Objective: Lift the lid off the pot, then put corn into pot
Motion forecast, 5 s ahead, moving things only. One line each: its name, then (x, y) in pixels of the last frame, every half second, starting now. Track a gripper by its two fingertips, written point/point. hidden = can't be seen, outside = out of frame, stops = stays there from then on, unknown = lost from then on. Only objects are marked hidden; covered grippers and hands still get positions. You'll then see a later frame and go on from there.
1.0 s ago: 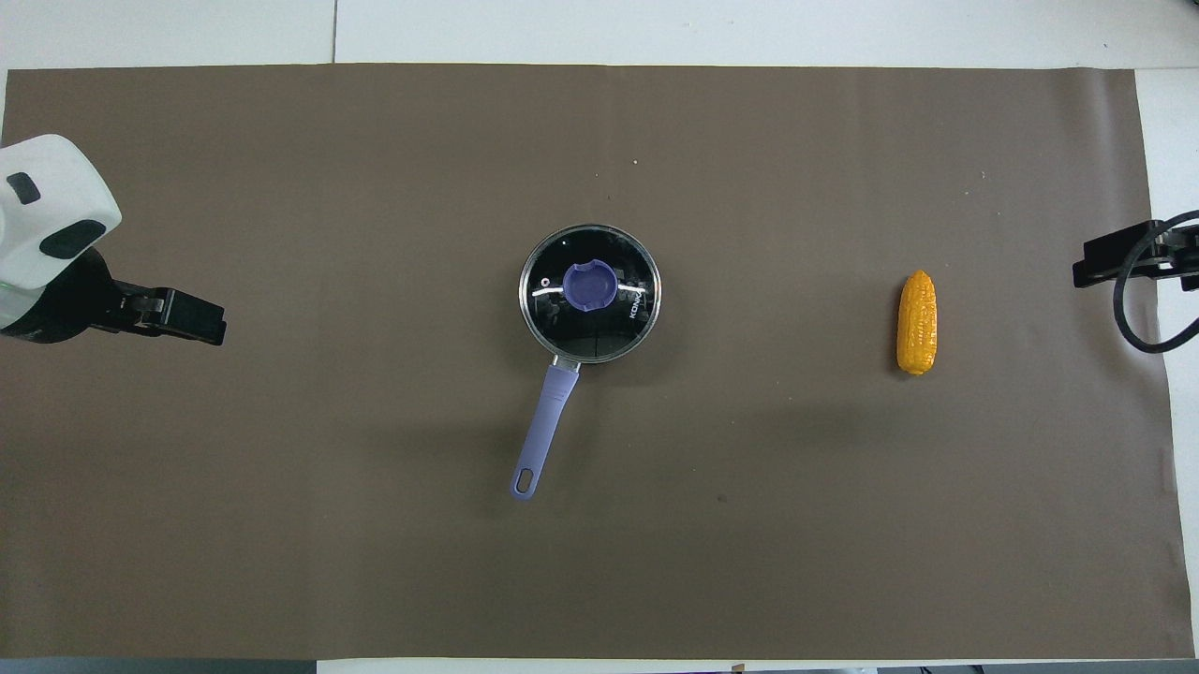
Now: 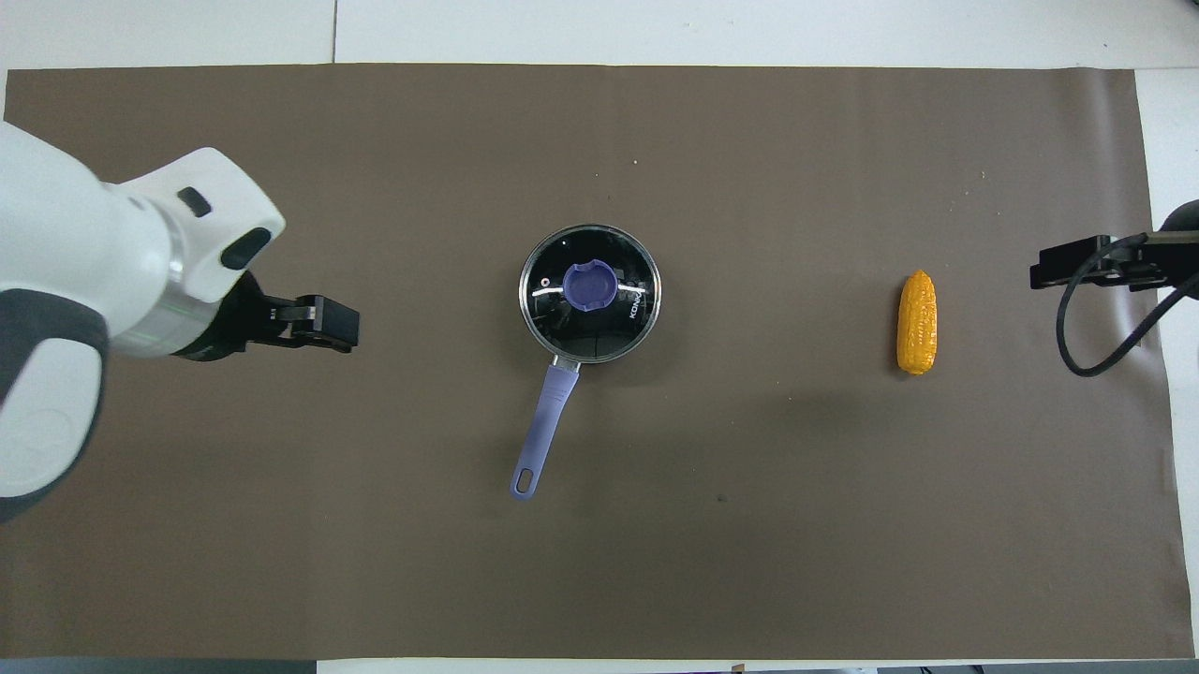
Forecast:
yellow corn cob: (916, 322) (916, 322) (916, 322) (916, 322) (911, 313) (899, 289) (878, 270) (859, 260) (856, 258) (852, 258) (838, 257)
robot's left gripper: (339, 338)/(241, 339) (576, 285)/(493, 305) (614, 273)/(541, 301) (626, 281)/(557, 311) (627, 278)/(561, 313) (626, 277)/(562, 314) (630, 278)/(567, 314) (624, 278)/(568, 311) (620, 279)/(570, 308) (617, 280)/(573, 306) (616, 270)/(571, 298)
robot's right gripper: (1127, 280)/(1035, 278) (1001, 307)/(929, 306) (951, 320)/(885, 321) (941, 327)/(885, 328) (922, 335)/(895, 335) (920, 309)/(891, 309) (883, 283)/(851, 282) (869, 274)/(838, 272) (868, 274)/(837, 272) (860, 275)/(829, 272) (856, 275)/(825, 271)

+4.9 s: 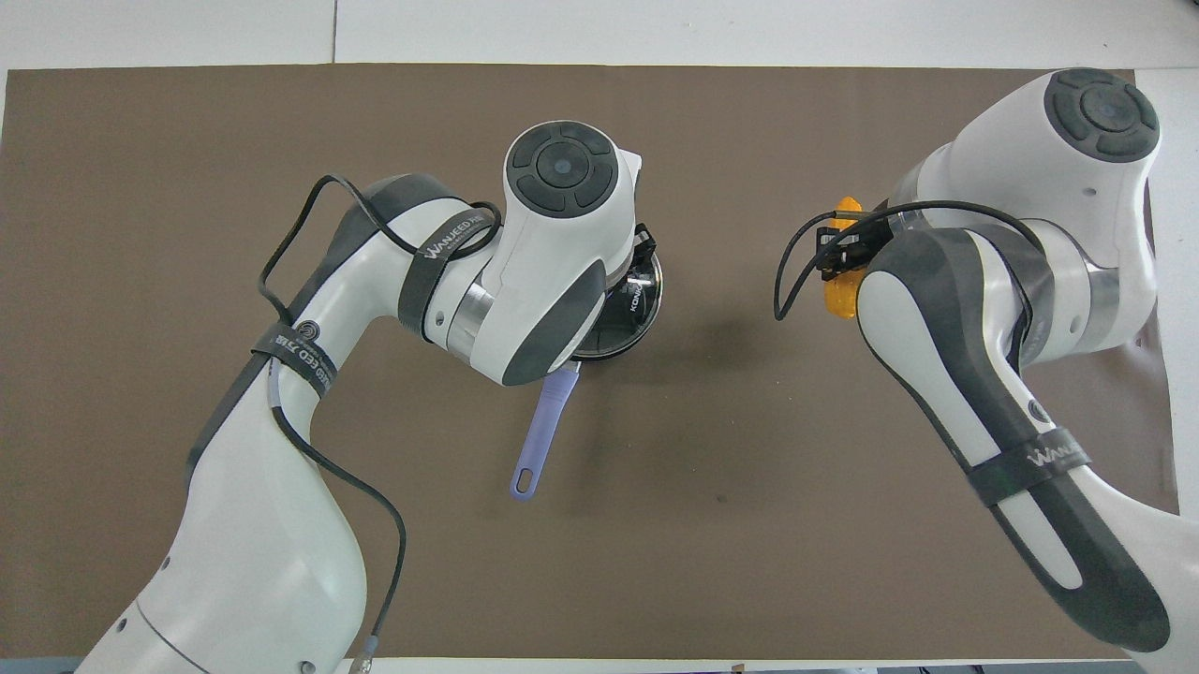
glass lid with purple knob: (590, 288) (515, 266) (319, 268) (249, 306) (251, 330) stops
yellow corn cob: (847, 258) (780, 250) (654, 277) (597, 290) (591, 298) stops
robot's left gripper: (617, 273)/(572, 300) (549, 251)/(495, 282) (294, 245)/(235, 254) (258, 310)/(208, 316) (258, 330)/(211, 338) (260, 333)/(214, 347) (260, 328)/(216, 347) (266, 320)/(201, 343) (232, 276)/(156, 299) (192, 292)/(92, 300) (187, 332)/(87, 335)
robot's right gripper: (857, 275)/(826, 271) (794, 268)/(763, 262) (644, 296)/(614, 289) (613, 302)/(584, 295) (616, 301)/(571, 292) (748, 259)/(669, 253) (1007, 266)/(908, 266) (1178, 294)/(1065, 303) outside/(1099, 325) outside/(1090, 324) outside/(1102, 324)

